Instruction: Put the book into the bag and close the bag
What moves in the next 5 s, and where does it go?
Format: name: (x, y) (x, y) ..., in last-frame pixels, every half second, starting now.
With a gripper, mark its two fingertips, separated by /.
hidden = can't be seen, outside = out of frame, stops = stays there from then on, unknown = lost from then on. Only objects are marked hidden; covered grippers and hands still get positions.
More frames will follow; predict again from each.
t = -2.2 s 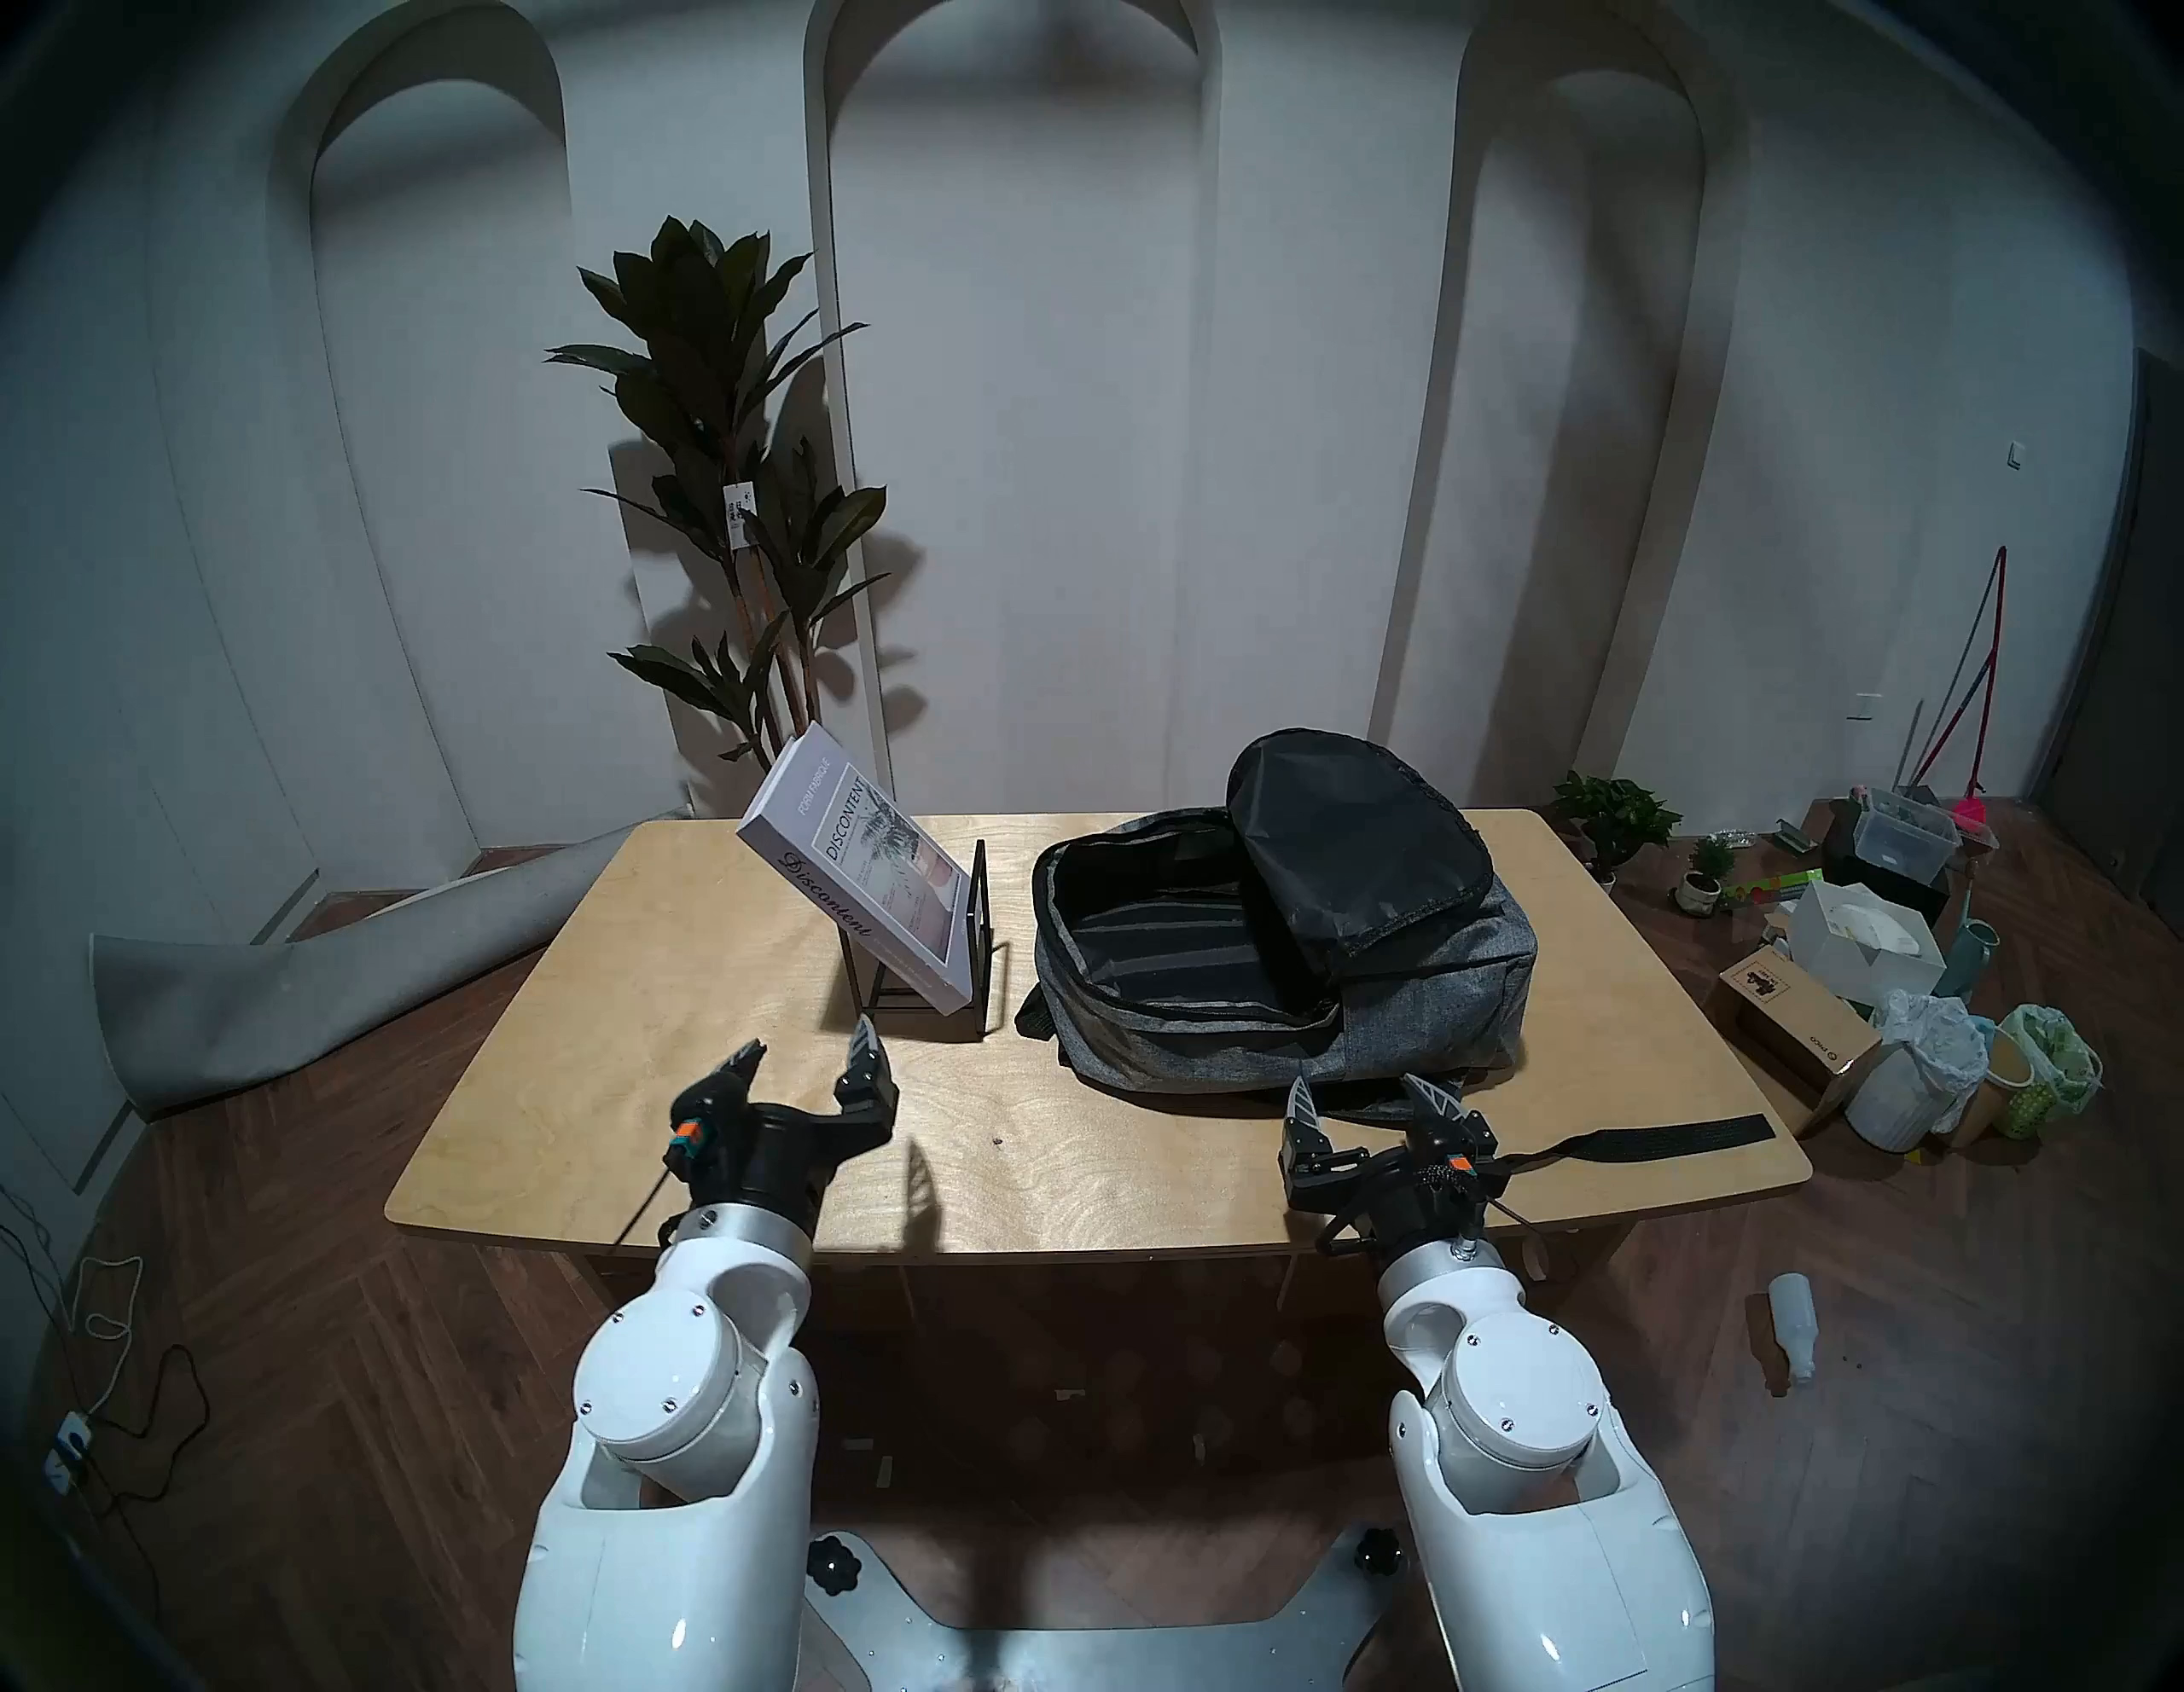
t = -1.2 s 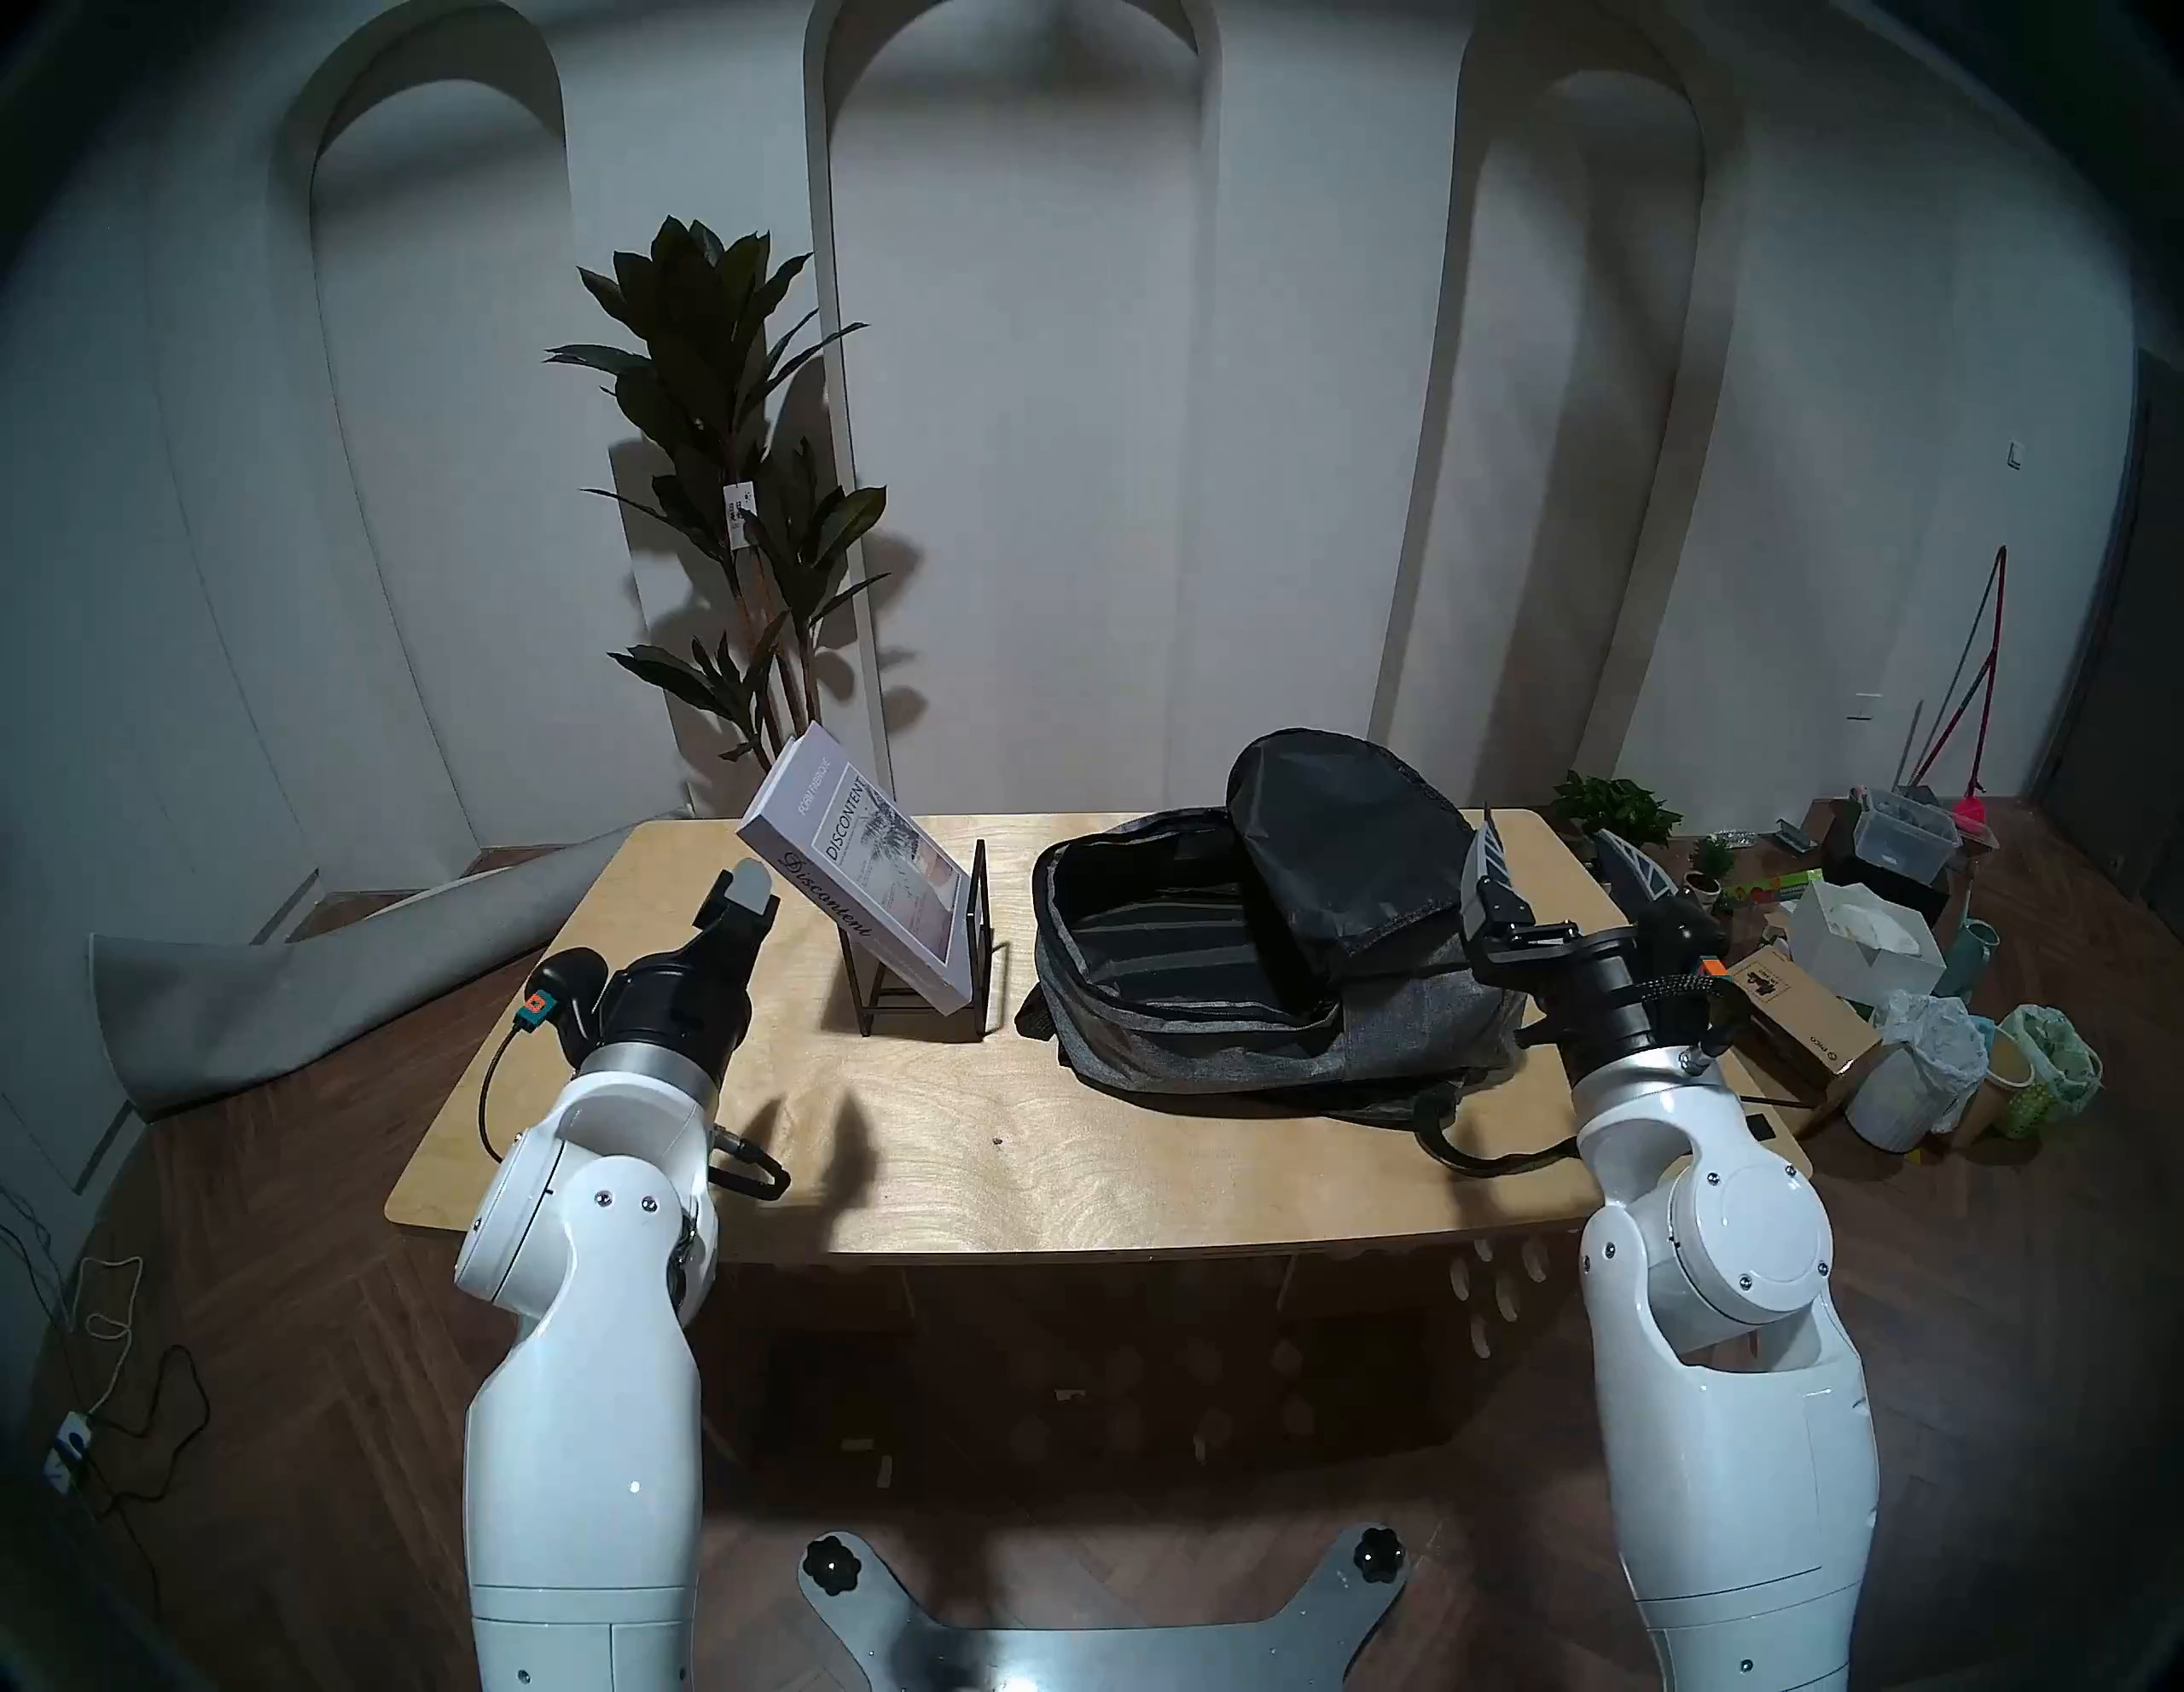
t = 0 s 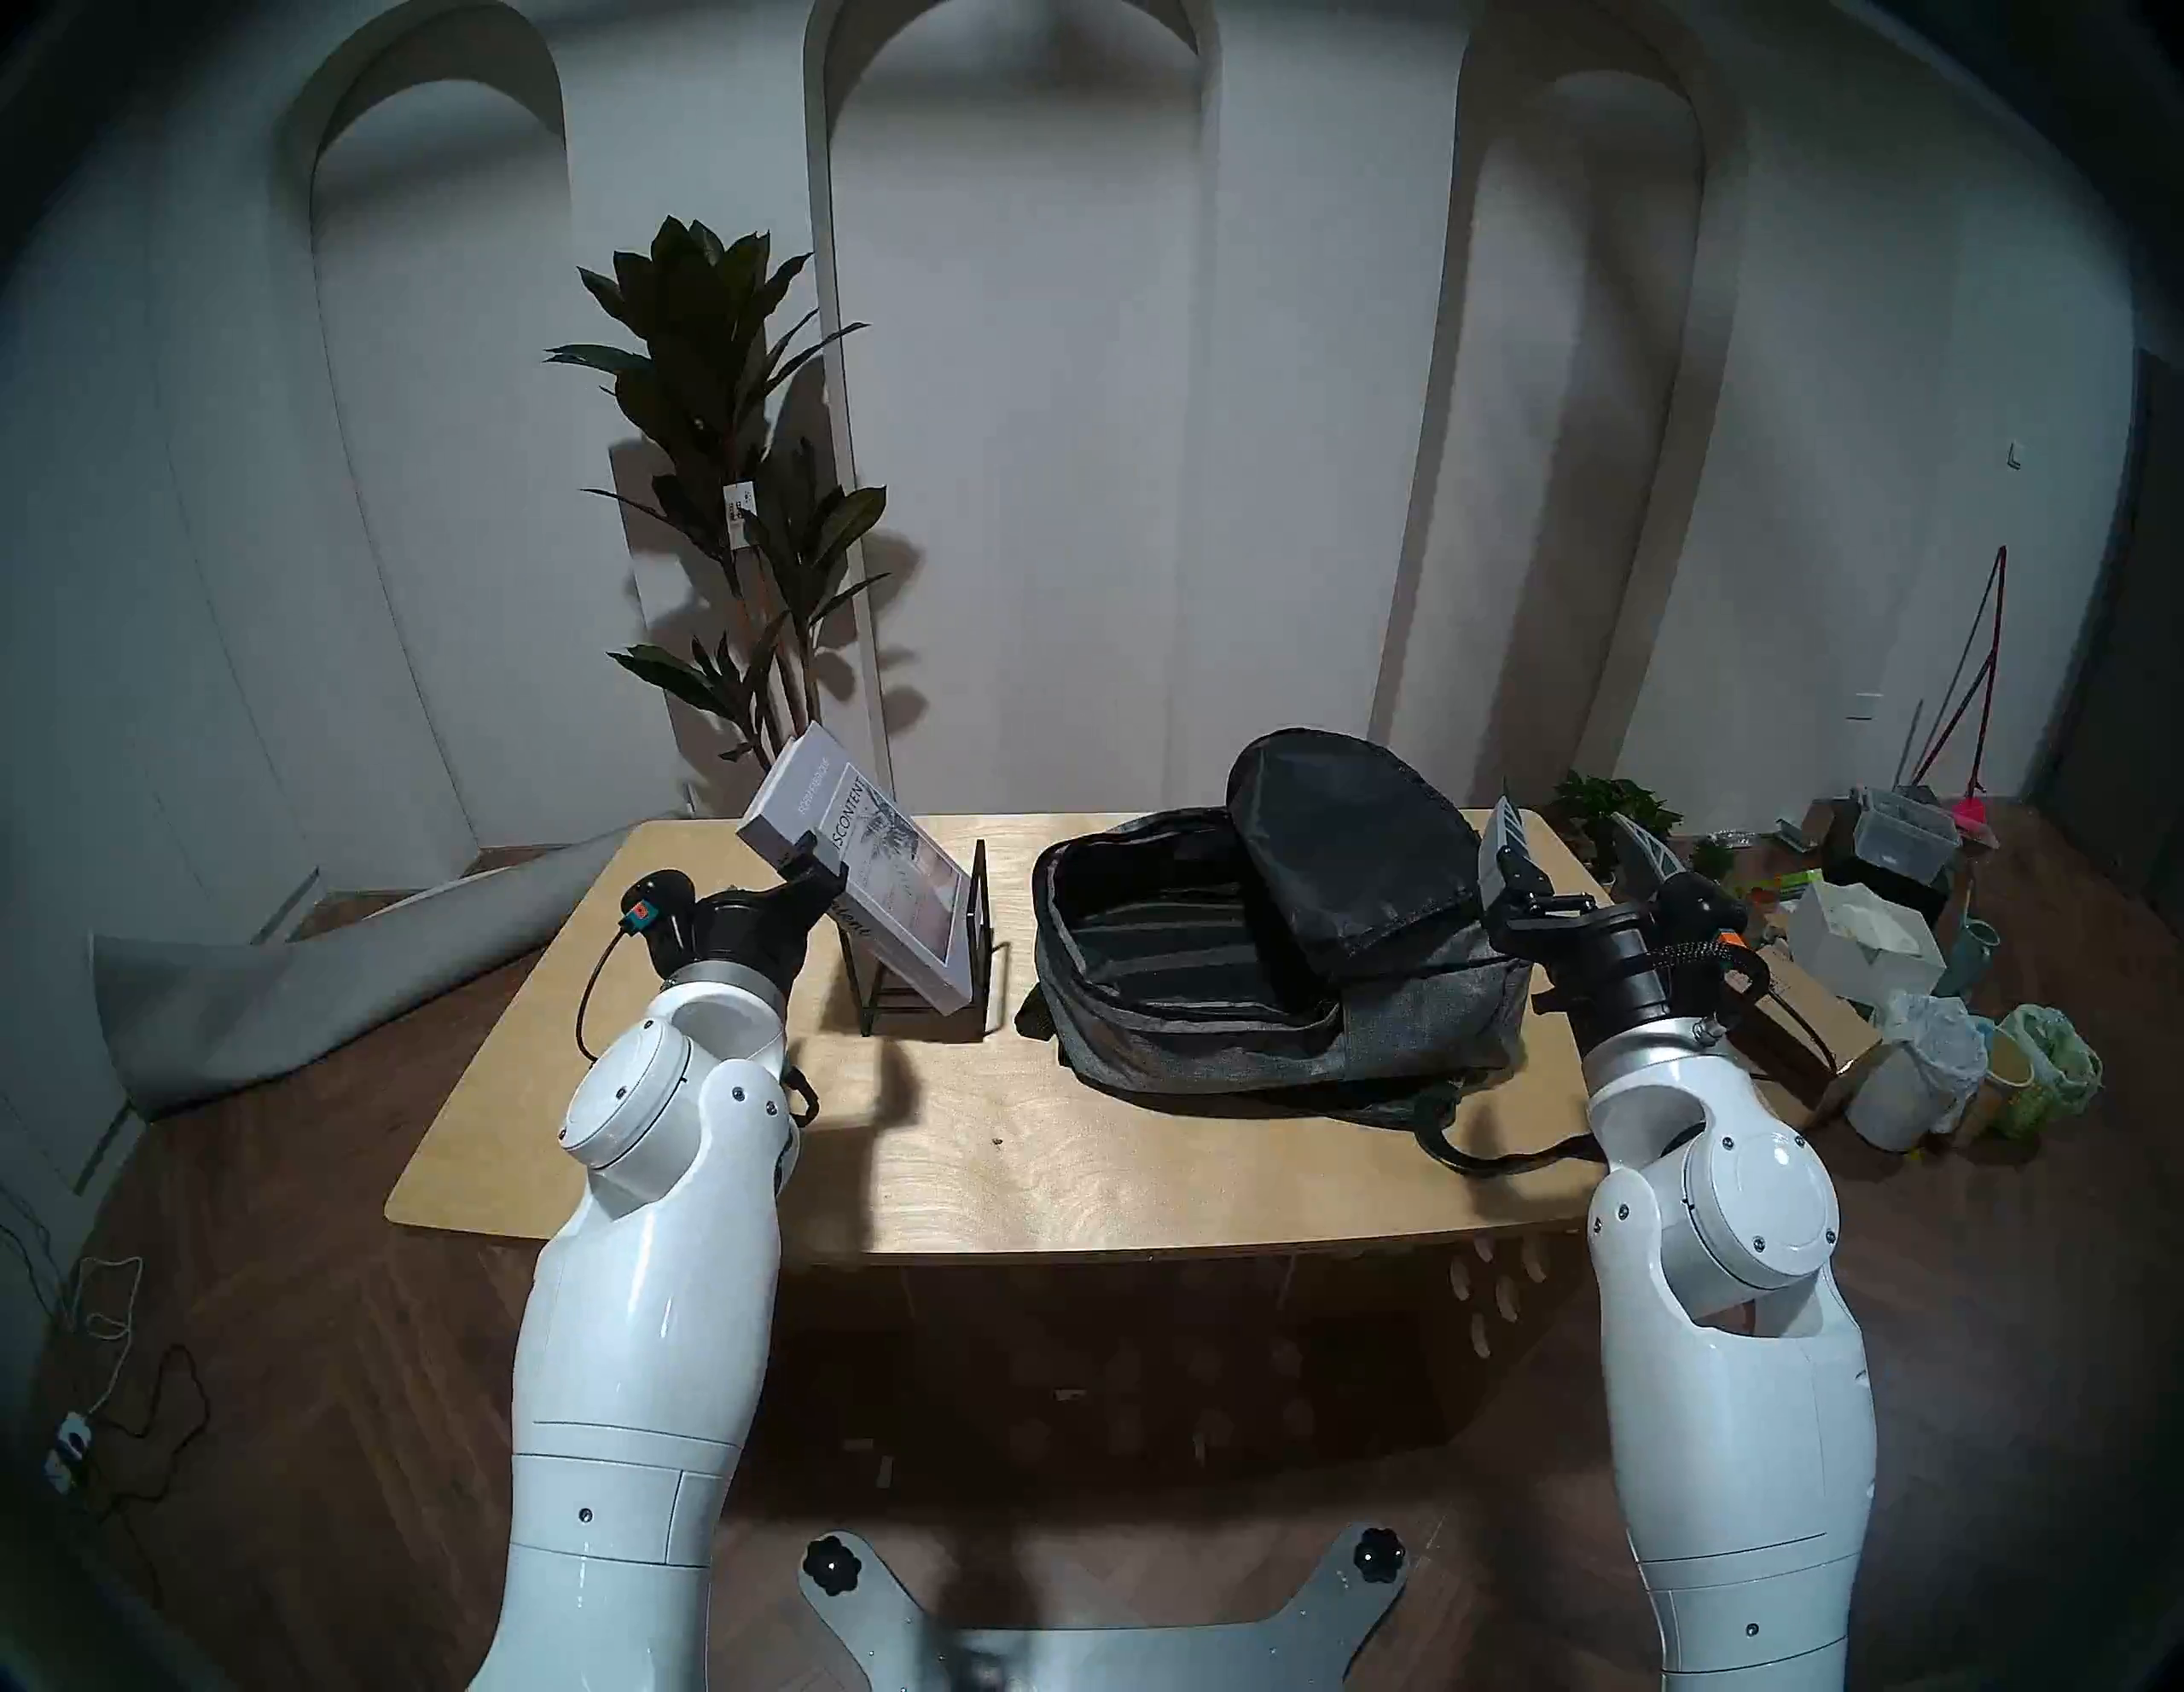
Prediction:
pale lavender book: (860, 870) (860, 870) (860, 870) (860, 870) (860, 870) (854, 843) (847, 809) (840, 774) (885, 752) (1000, 761) (1059, 797)
robot's left gripper: (724, 888)/(798, 833) (711, 859)/(784, 805) (731, 842)/(801, 788) (748, 851)/(818, 799) (755, 853)/(821, 803) (780, 834)/(800, 819) (776, 806)/(795, 789) (753, 738)/(775, 721) (778, 703)/(803, 683) (930, 690)/(957, 671) (980, 743)/(1005, 724)
robot's right gripper: (1593, 810)/(1488, 797) (1591, 805)/(1487, 789) (1594, 799)/(1488, 783) (1603, 798)/(1496, 781) (1607, 798)/(1501, 781) (1609, 798)/(1502, 781) (1611, 802)/(1505, 785) (1618, 798)/(1514, 780) (1710, 784)/(1611, 763) (1821, 814)/(1731, 791) (1858, 796)/(1773, 776)

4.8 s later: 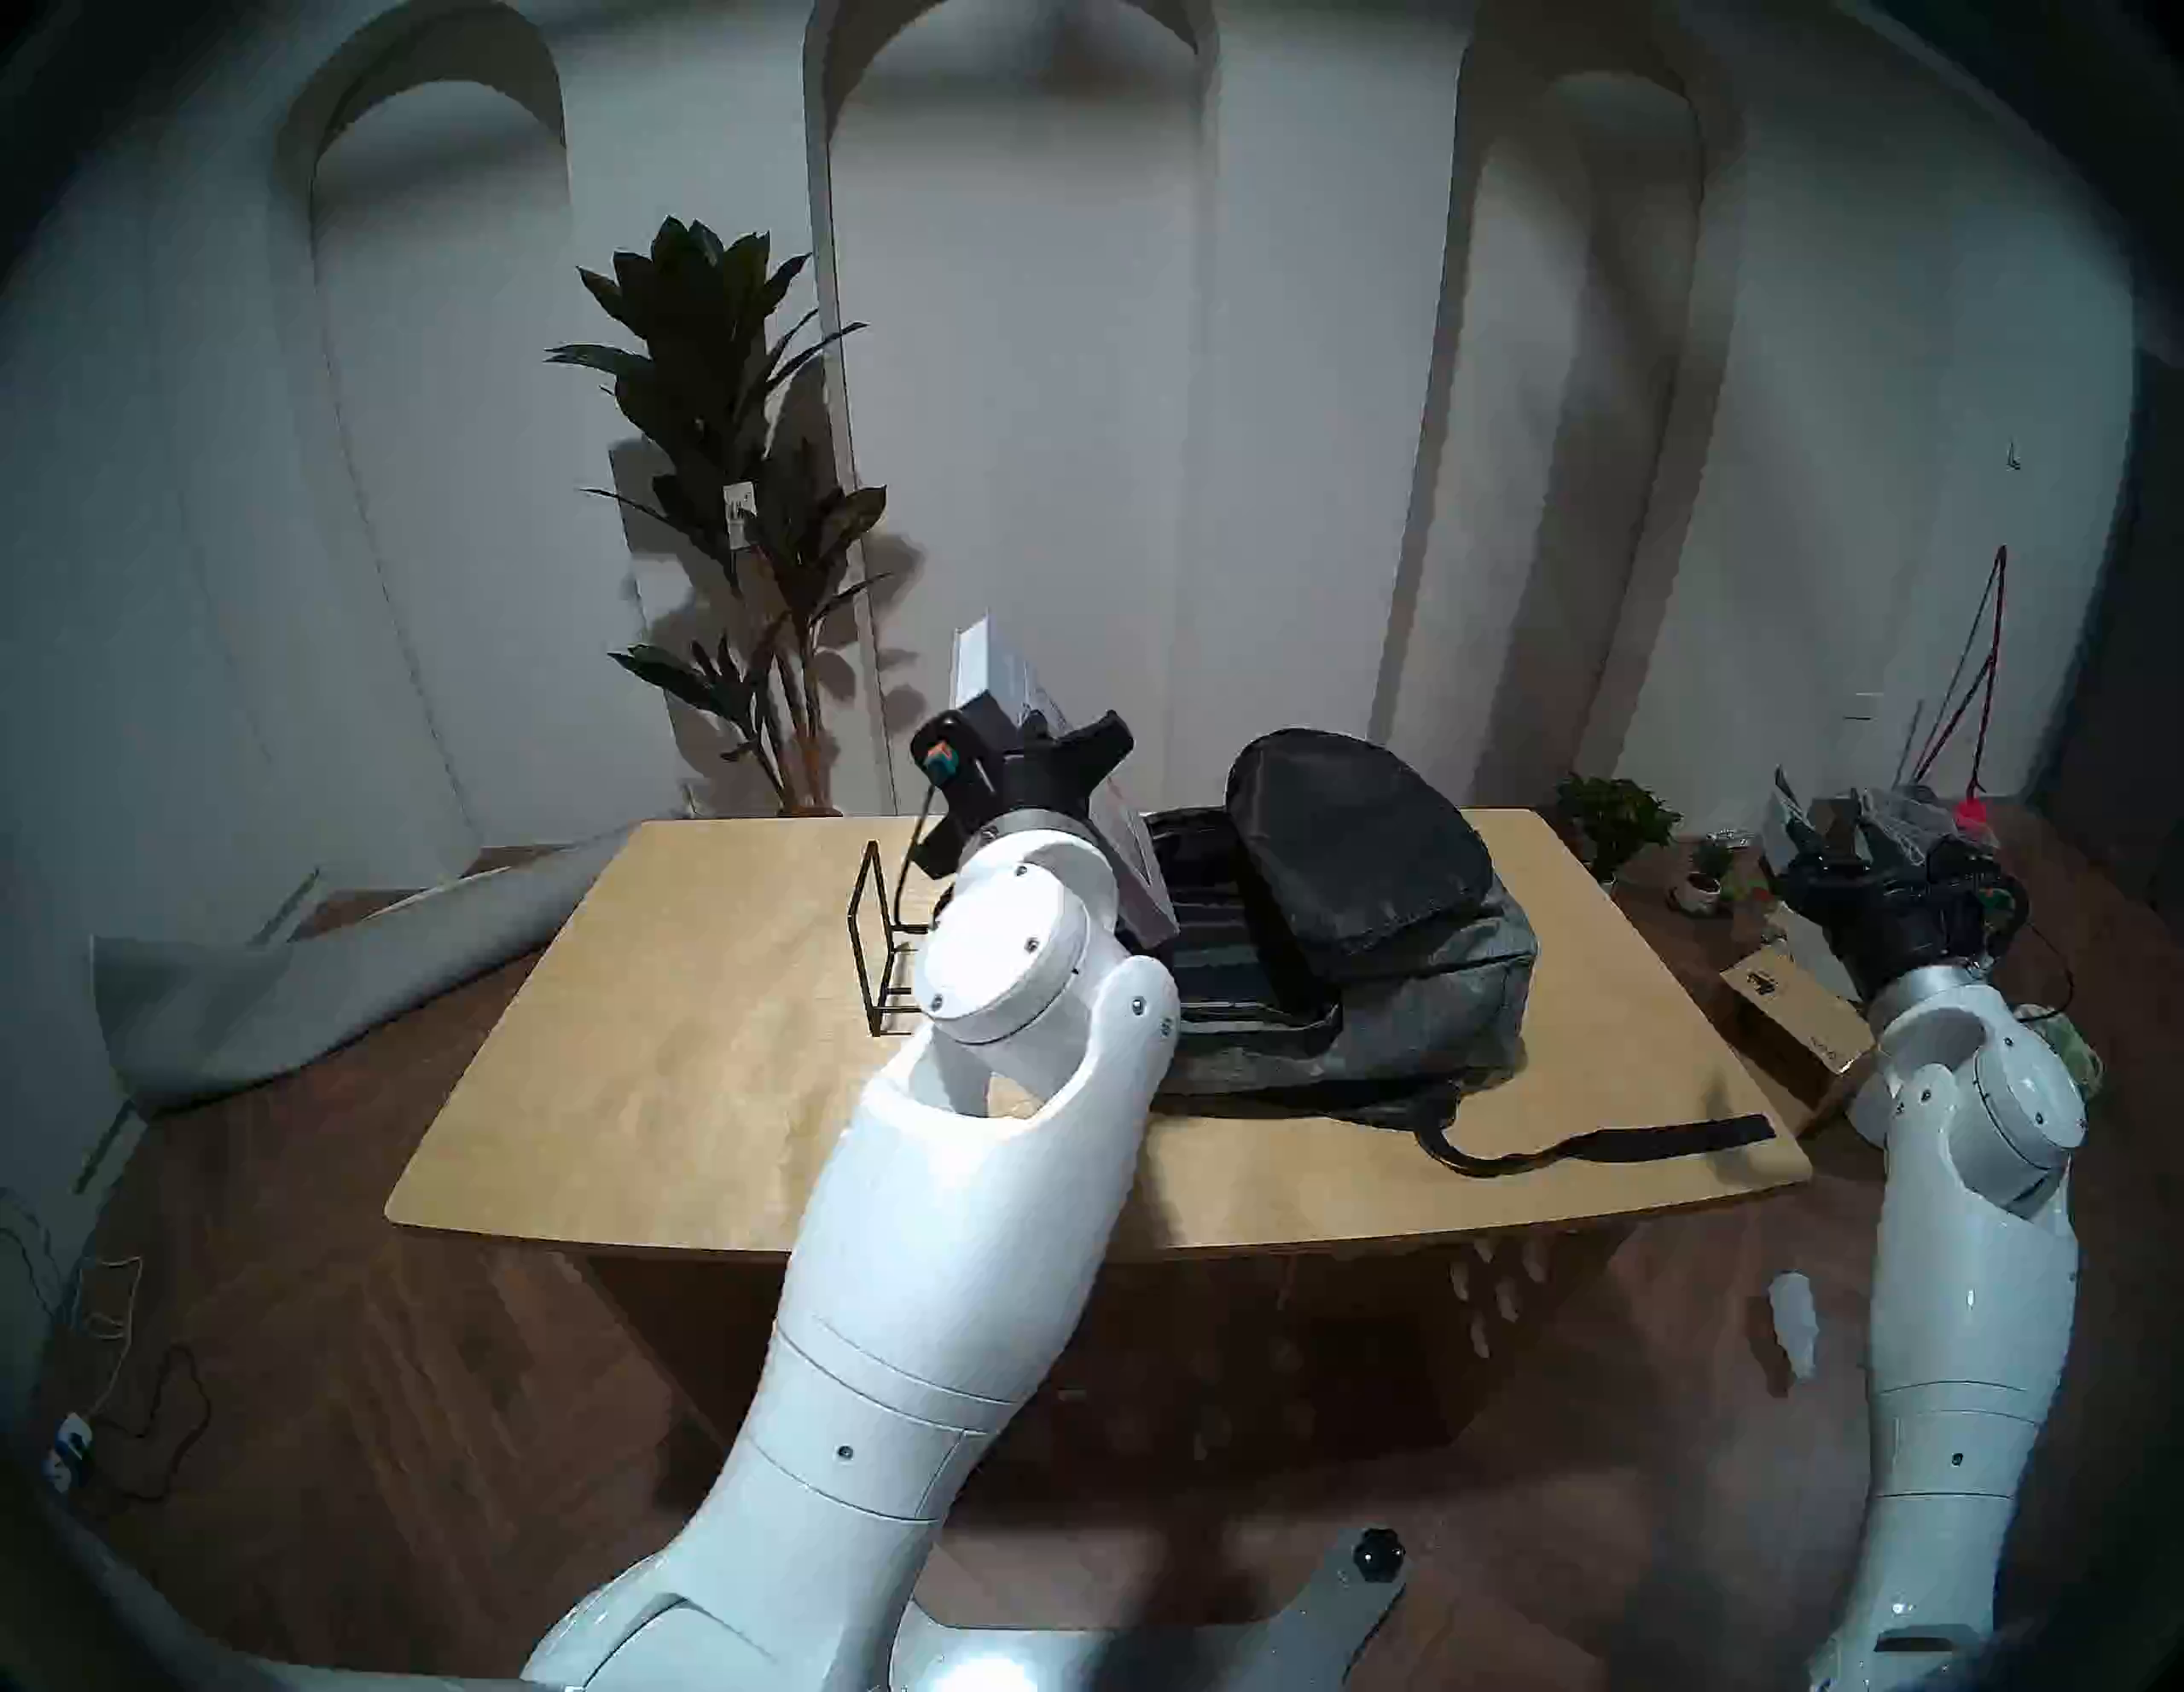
pale lavender book: (1061, 788) (1069, 809) (1106, 831) (1153, 860) (1183, 883) (1199, 901) (1213, 911) (1206, 920) (1198, 925) stops
robot's left gripper: (982, 729)/(1008, 710) (980, 749)/(1003, 728) (1025, 783)/(1046, 763) (1084, 818)/(1105, 799) (1124, 853)/(1143, 834) (1142, 869)/(1162, 851) (1159, 881)/(1177, 862) (1153, 916)/(1195, 875) (1133, 938)/(1202, 876) (1139, 932)/(1209, 872) (1110, 927)/(1179, 864)
robot's right gripper: (1850, 805)/(1764, 783) (1857, 789)/(1770, 773) (1860, 771)/(1772, 757) (1880, 767)/(1789, 753) (1888, 765)/(1796, 753) (1889, 766)/(1798, 754) (1890, 754)/(1799, 742) (1877, 747)/(1785, 735) (1862, 742)/(1772, 729) stops

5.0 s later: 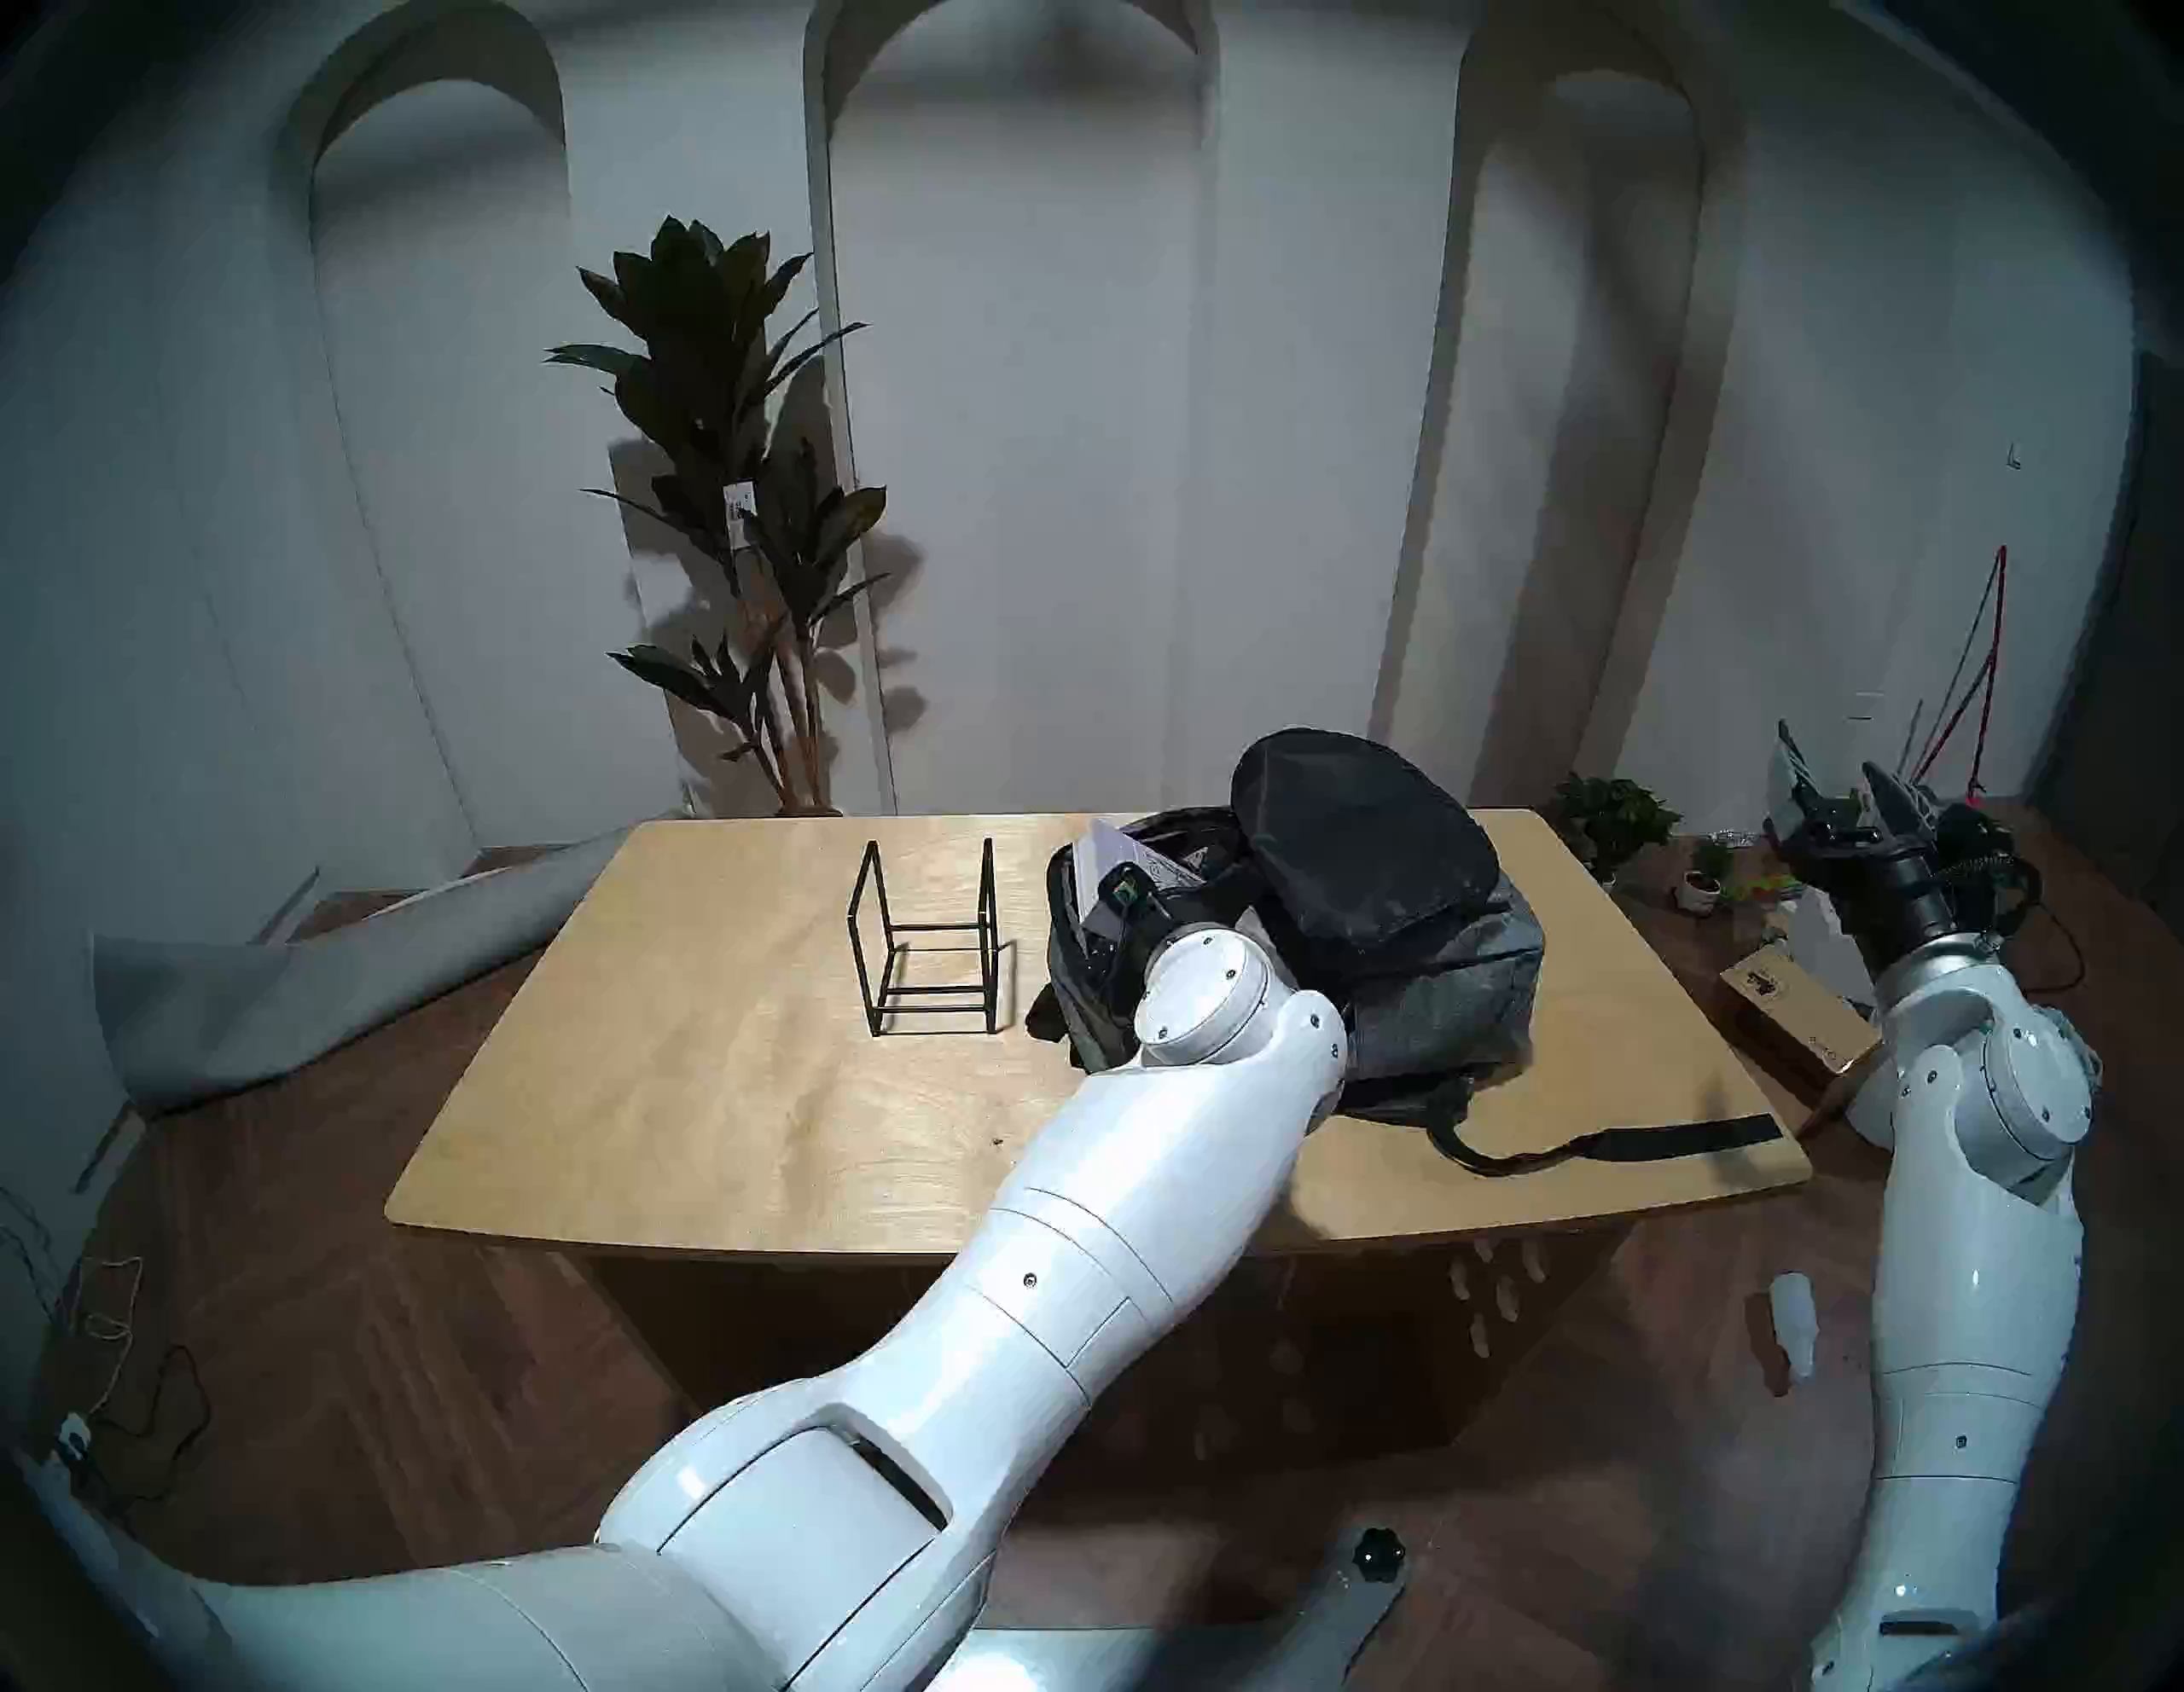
robot's left gripper: (1110, 927)/(1179, 864) (1159, 970)/(1239, 922) (1116, 919)/(1206, 888) (1118, 885)/(1213, 884) (1073, 845)/(1171, 838) (1042, 847)/(1139, 840) (950, 824)/(1048, 822) (913, 848)/(1010, 858) (908, 858)/(1004, 871) (960, 875)/(1055, 889) (984, 866)/(1080, 877)
robot's right gripper: (1854, 752)/(1766, 737) (1849, 750)/(1762, 734) (1848, 764)/(1764, 747) (1845, 774)/(1763, 756) (1841, 778)/(1761, 759) (1824, 768)/(1743, 749) (1785, 764)/(1701, 745) (1756, 739)/(1666, 721) stops

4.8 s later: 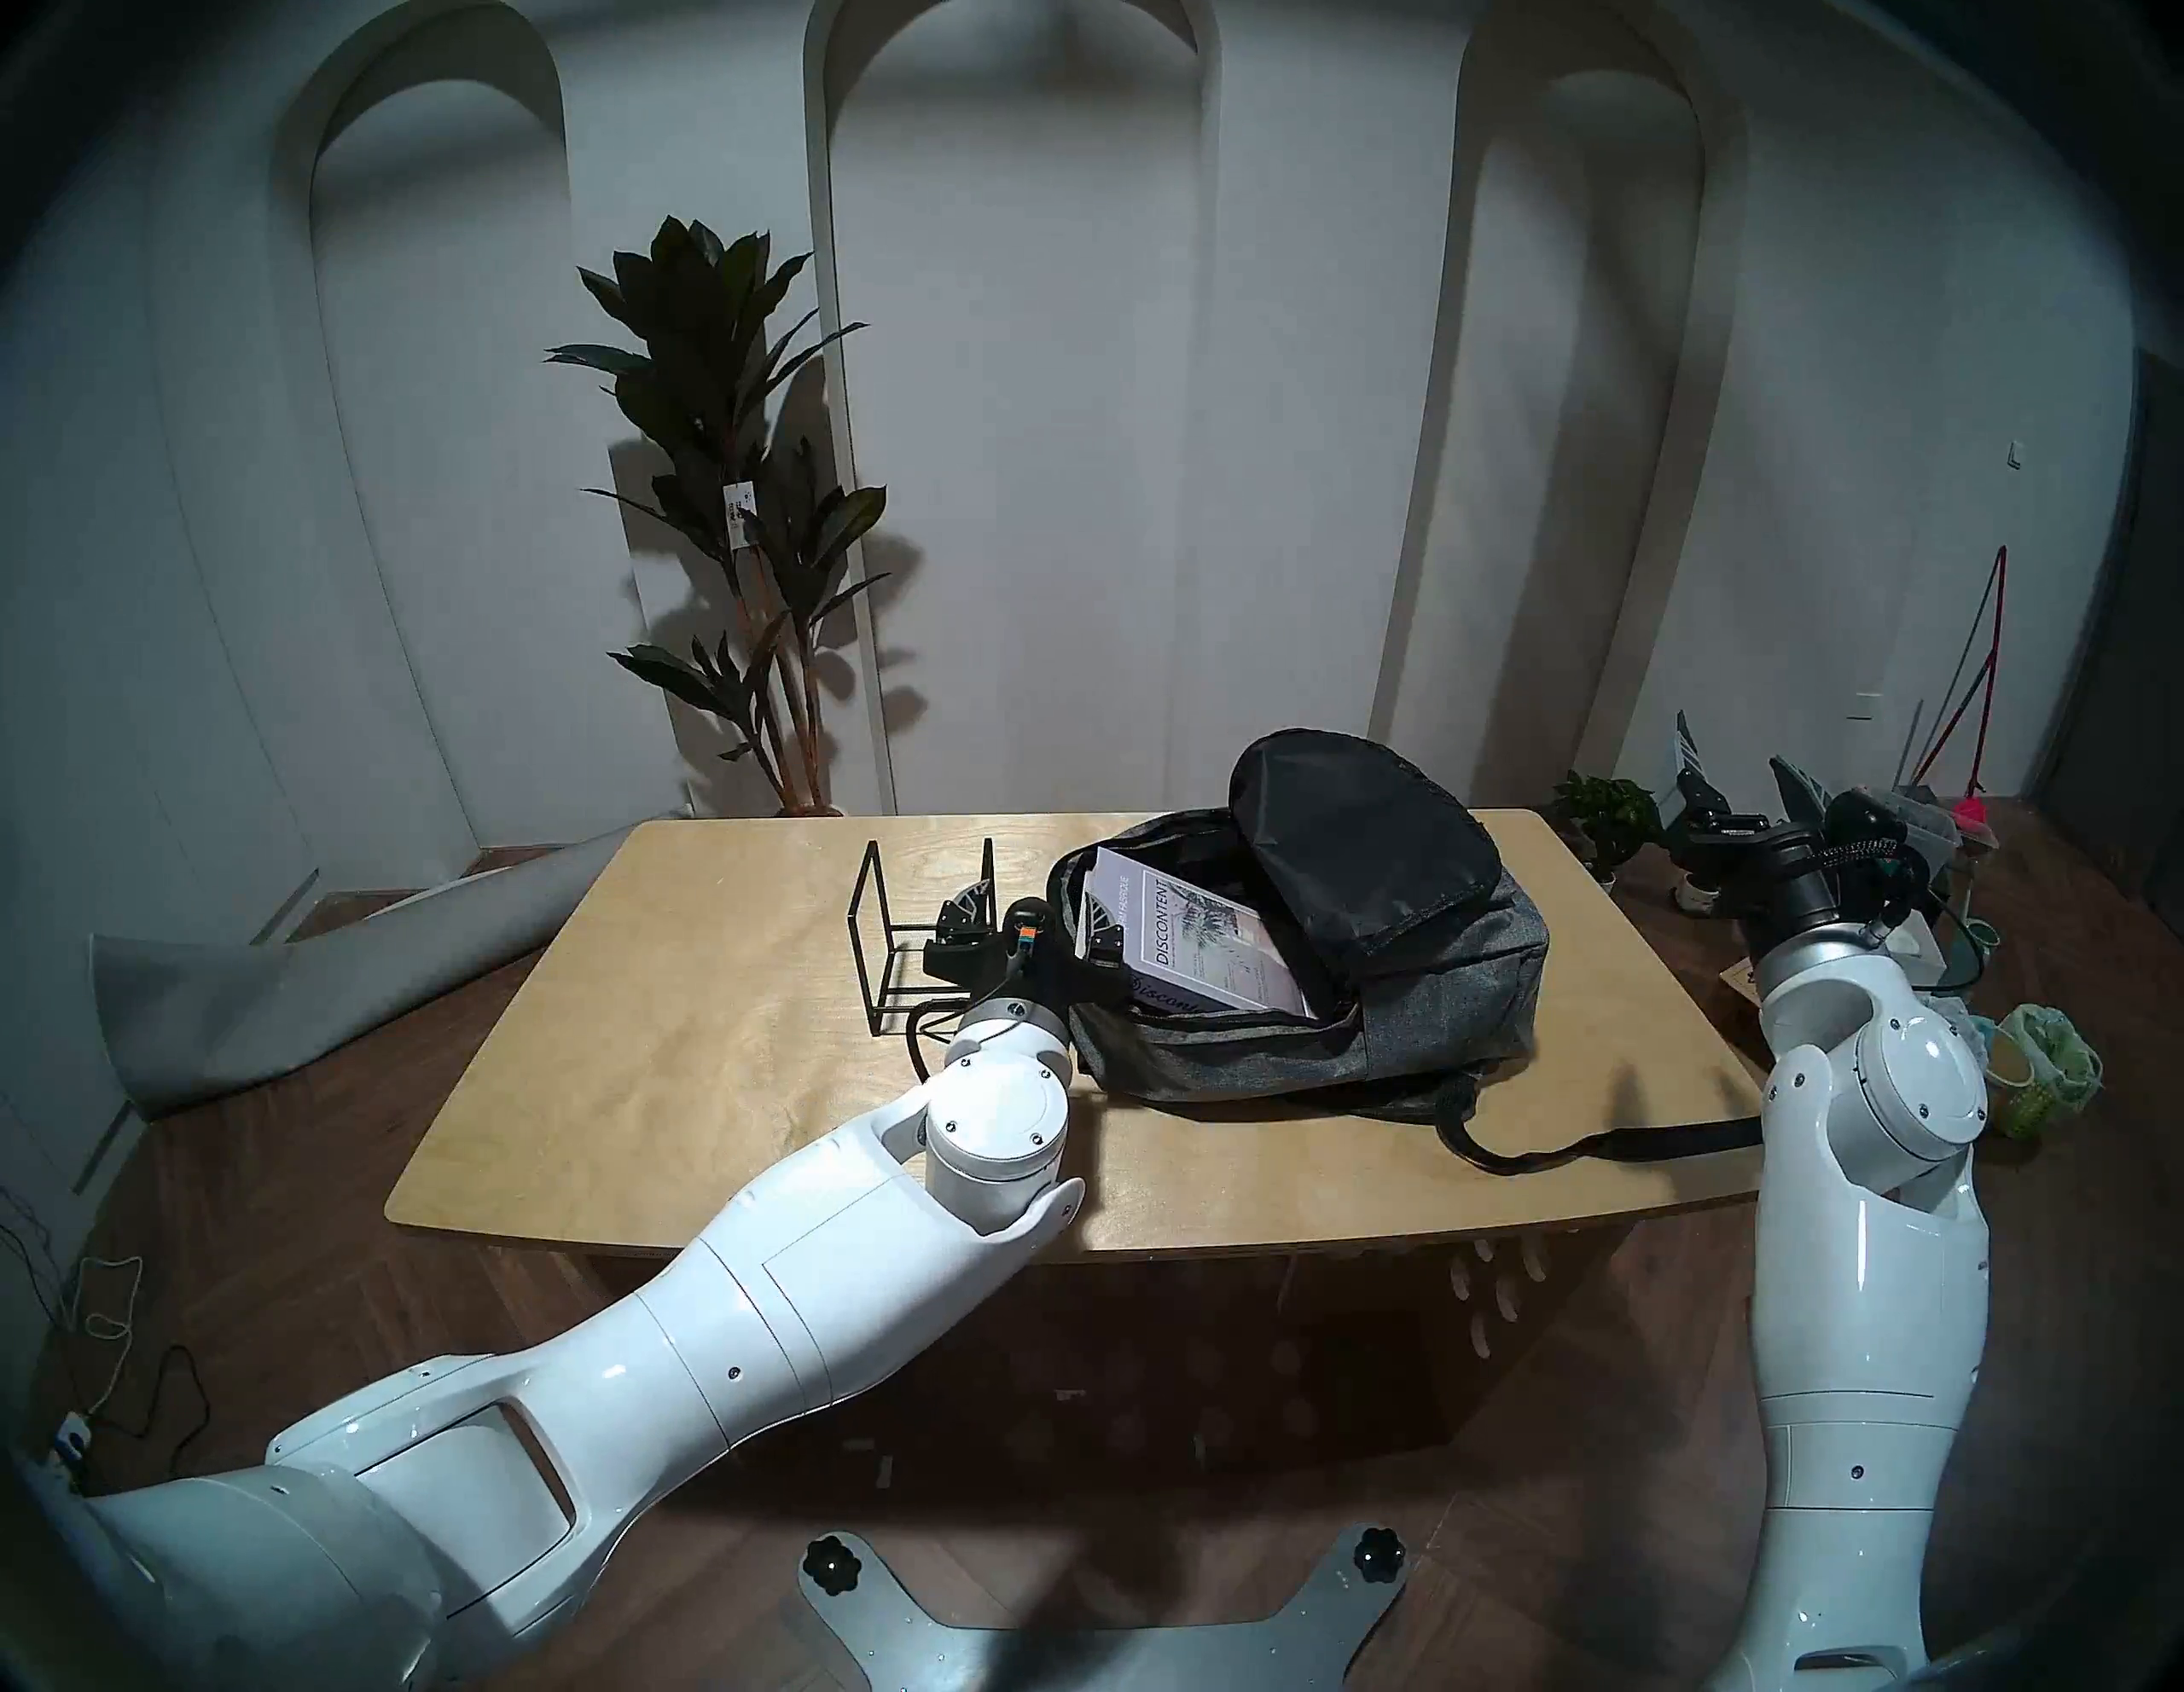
robot's left gripper: (986, 885)/(1080, 898) (933, 832)/(1033, 839) (901, 877)/(996, 890) (949, 888)/(1042, 903) (989, 908)/(1082, 926) (1028, 877)/(1123, 892) (897, 767)/(1002, 767) (720, 756)/(821, 712) (637, 820)/(729, 763) (613, 829)/(706, 772) (606, 833)/(699, 776)
robot's right gripper: (1760, 749)/(1663, 730) (1728, 754)/(1632, 736) (1703, 741)/(1603, 724) (1709, 736)/(1608, 718) (1723, 741)/(1622, 721) (1722, 756)/(1624, 737) (1659, 795)/(1566, 776) (1584, 833)/(1497, 812) (1553, 870)/(1467, 845) (1522, 872)/(1436, 845) (1500, 868)/(1416, 845)

